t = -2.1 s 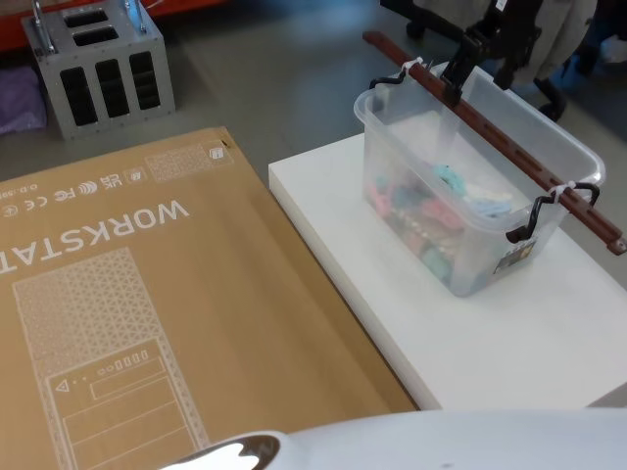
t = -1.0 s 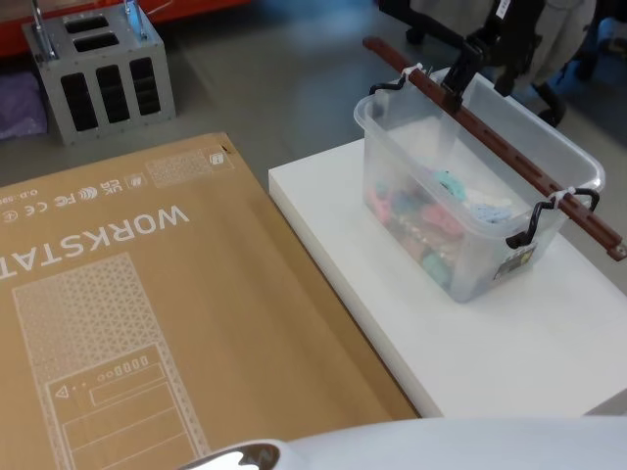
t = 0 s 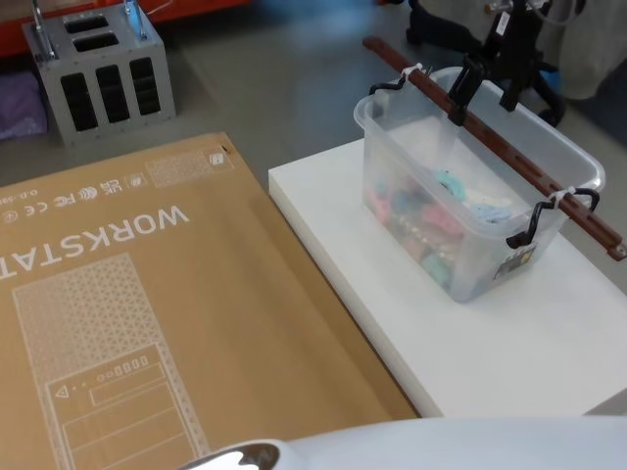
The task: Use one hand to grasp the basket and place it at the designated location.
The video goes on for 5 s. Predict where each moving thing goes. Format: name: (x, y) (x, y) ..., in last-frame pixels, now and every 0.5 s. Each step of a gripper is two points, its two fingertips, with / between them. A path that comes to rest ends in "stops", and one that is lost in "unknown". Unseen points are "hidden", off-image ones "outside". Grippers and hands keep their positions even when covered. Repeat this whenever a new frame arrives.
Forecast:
black two-finger gripper: (456, 123)/(506, 108) (447, 137)/(497, 120) (447, 154)/(497, 135) (451, 166)/(500, 147) (454, 174)/(503, 156) (458, 177)/(507, 160) (458, 184)/(505, 167) (468, 181)/(496, 172) (479, 175)/(490, 171) (483, 167)/(488, 165) (481, 154)/(486, 152)

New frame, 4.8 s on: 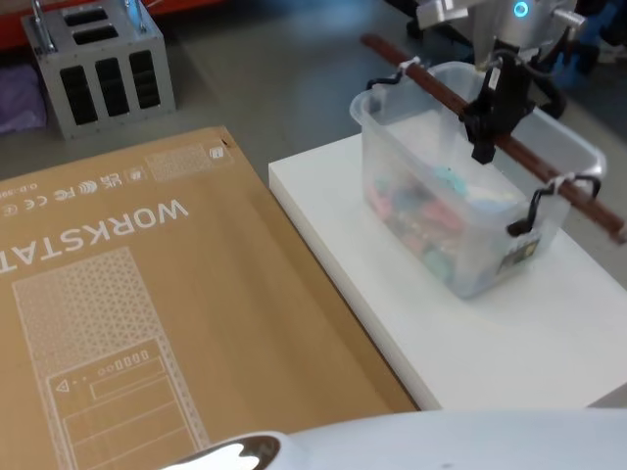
clear plastic basket with brown handle: (472, 176) (469, 164) (464, 128) (463, 114) (462, 111) (429, 99) (402, 101) (370, 125) (359, 136) (318, 153) (302, 162)
black two-finger gripper: (482, 161)/(487, 159) (479, 145)/(484, 142) (477, 112)/(482, 109) (476, 95)/(480, 92) (474, 91)/(479, 88) (445, 81)/(450, 77) (419, 81)/(424, 77) (398, 99)/(401, 94) (384, 109)/(387, 103) (342, 128)/(343, 122) (328, 137)/(329, 131)

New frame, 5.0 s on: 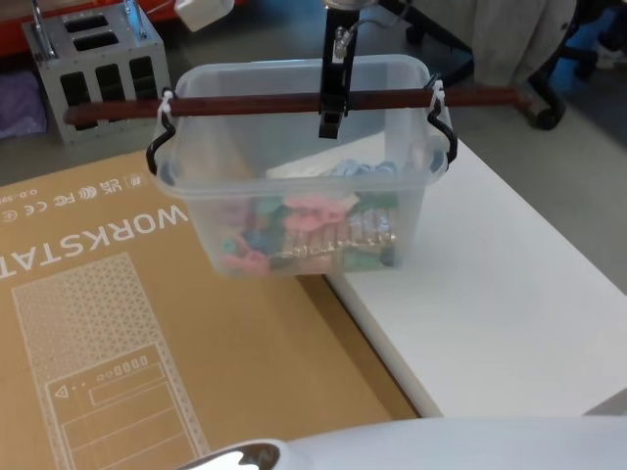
clear plastic basket with brown handle: (302, 162) (281, 183) (270, 203) (243, 234) (225, 255) (210, 281) (203, 312) (202, 333) (204, 340) stops
black two-finger gripper: (328, 137)/(329, 131) (303, 157)/(302, 151) (290, 176)/(289, 170) (267, 201)/(265, 195) (250, 224)/(248, 218) (237, 252)/(235, 247) (230, 285)/(228, 279) (230, 307)/(228, 301) (236, 316)/(231, 305) (243, 319)/(231, 293) (250, 322)/(230, 282)

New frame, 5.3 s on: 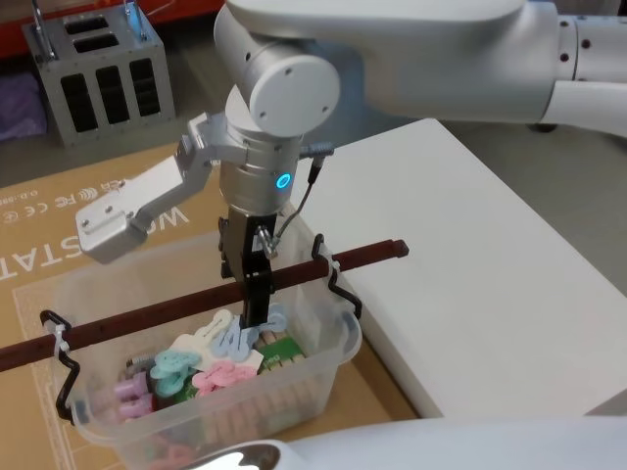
black two-finger gripper: (254, 324)/(230, 275) (233, 311)/(209, 248) (223, 278)/(198, 211) (214, 263)/(189, 195) (206, 265)/(181, 196) (204, 295)/(177, 228) (217, 320)/(187, 255) (226, 340)/(195, 275) (229, 349)/(199, 285) (229, 351)/(202, 294) (224, 340)/(209, 306)

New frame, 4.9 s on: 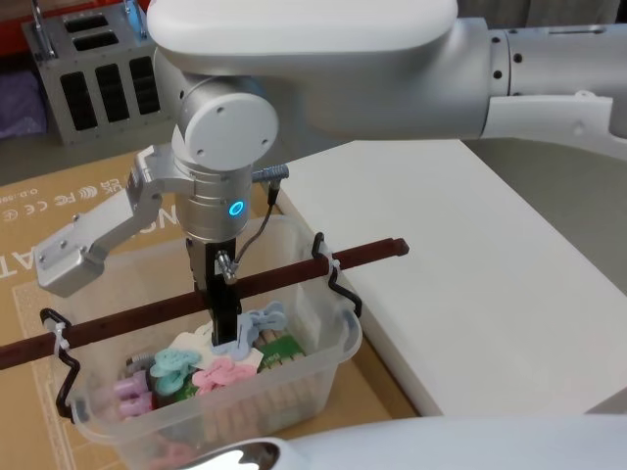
clear plastic basket with brown handle: (205, 341) (203, 333) (201, 324) (200, 316) (207, 284) (231, 244) (268, 199) (304, 153) (342, 135) (383, 135) (423, 135)
black two-finger gripper: (224, 343)/(209, 306) (221, 328)/(210, 302) (217, 313)/(211, 297) (214, 298)/(213, 292) (220, 263)/(220, 258) (243, 223)/(244, 218) (278, 179)/(279, 174) (312, 135)/(315, 130) (349, 117)/(352, 112) (387, 115)/(391, 111) (425, 113)/(429, 109)

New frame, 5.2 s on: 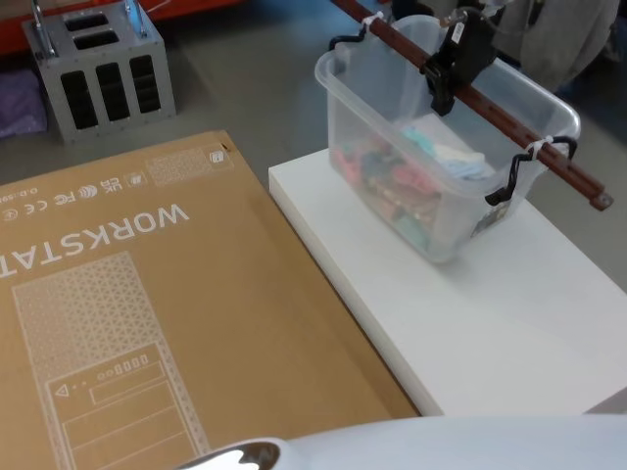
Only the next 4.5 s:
clear plastic basket with brown handle: (439, 135) (448, 152) (457, 169) (453, 178) (451, 184) stops
black two-finger gripper: (440, 113)/(445, 109) (448, 129)/(453, 126) (456, 146)/(460, 143) (454, 155)/(459, 152) (453, 166)/(458, 164) (450, 173)/(458, 169) (437, 172)/(466, 162) (432, 147)/(469, 135) (428, 121)/(472, 108) (423, 96)/(474, 81)

